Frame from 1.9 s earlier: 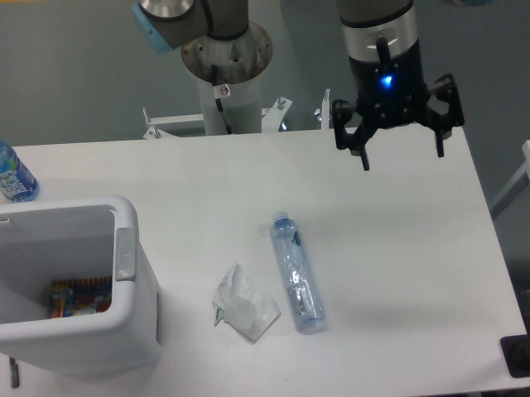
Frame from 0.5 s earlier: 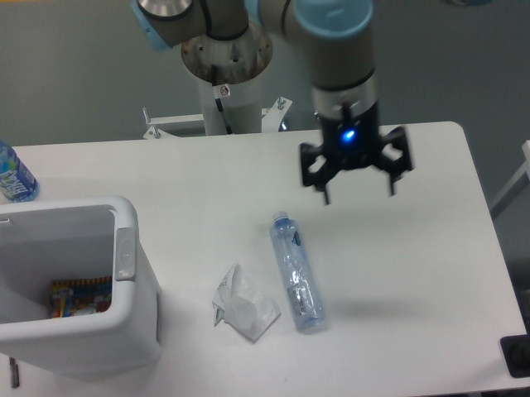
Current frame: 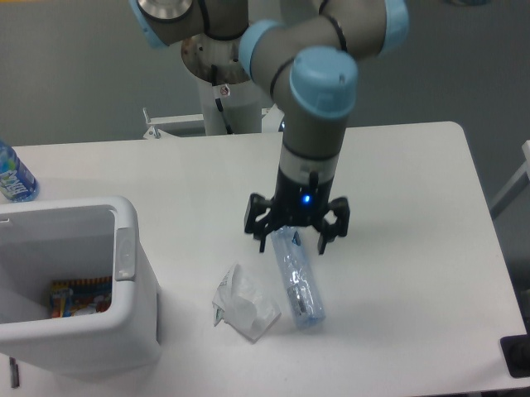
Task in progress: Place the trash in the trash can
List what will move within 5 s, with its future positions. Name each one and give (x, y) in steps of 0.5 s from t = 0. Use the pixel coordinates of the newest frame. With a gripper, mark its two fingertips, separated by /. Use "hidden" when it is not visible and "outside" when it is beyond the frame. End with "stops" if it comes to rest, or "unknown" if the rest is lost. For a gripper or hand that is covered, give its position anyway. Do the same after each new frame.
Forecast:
crumpled white wrapper: (244, 305) (244, 305) (244, 305) (251, 312) (257, 318) (263, 324) (195, 310) (127, 296) (91, 287) (94, 284) (90, 289)
gripper: (316, 251)/(262, 248) (292, 288)/(243, 287) (277, 302)/(233, 303) (259, 308)/(248, 309) (249, 306)/(249, 306) (261, 314)/(261, 314) (274, 307)/(274, 307) (173, 257)/(173, 257) (50, 256)/(42, 255) (78, 241)/outside (172, 253)/(98, 251)

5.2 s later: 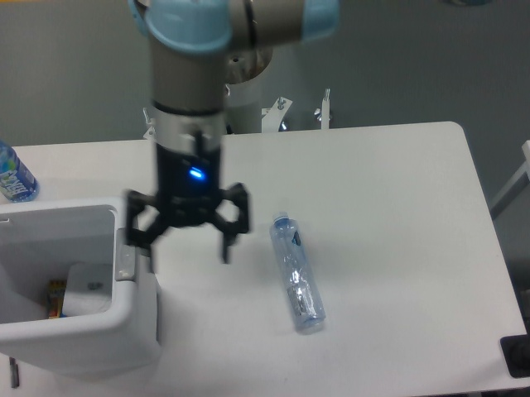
gripper: (220, 258)/(153, 267) (313, 264)/(258, 276) (318, 284)/(272, 295) (320, 292)/(275, 300) (330, 295)/(285, 301) (329, 299)/(285, 305) (325, 299)/(281, 305) (329, 289)/(286, 295) (325, 288)/(285, 294) (319, 290)/(289, 294) (318, 290)/(291, 294)

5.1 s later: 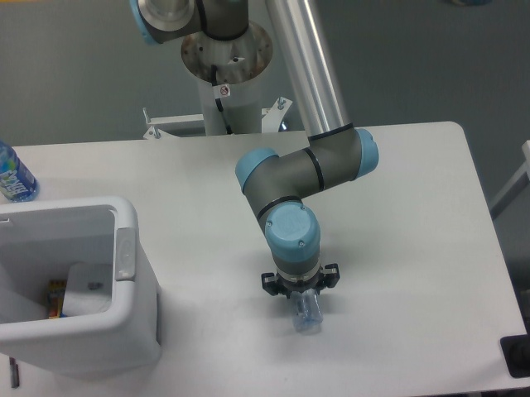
clear plastic bottle: (297, 274) (301, 275) (313, 285) (335, 299) (338, 285) (258, 267) (138, 262) (56, 275) (49, 276) (60, 277) (59, 287)
gripper: (318, 290)/(291, 294) (321, 295)/(293, 299) (331, 300)/(301, 304) (358, 317)/(324, 323) (371, 302)/(331, 311) (296, 274)/(246, 277) (159, 275)/(104, 270) (74, 294)/(22, 285) (78, 317)/(9, 304) (138, 300)/(61, 289) (253, 288)/(177, 297)

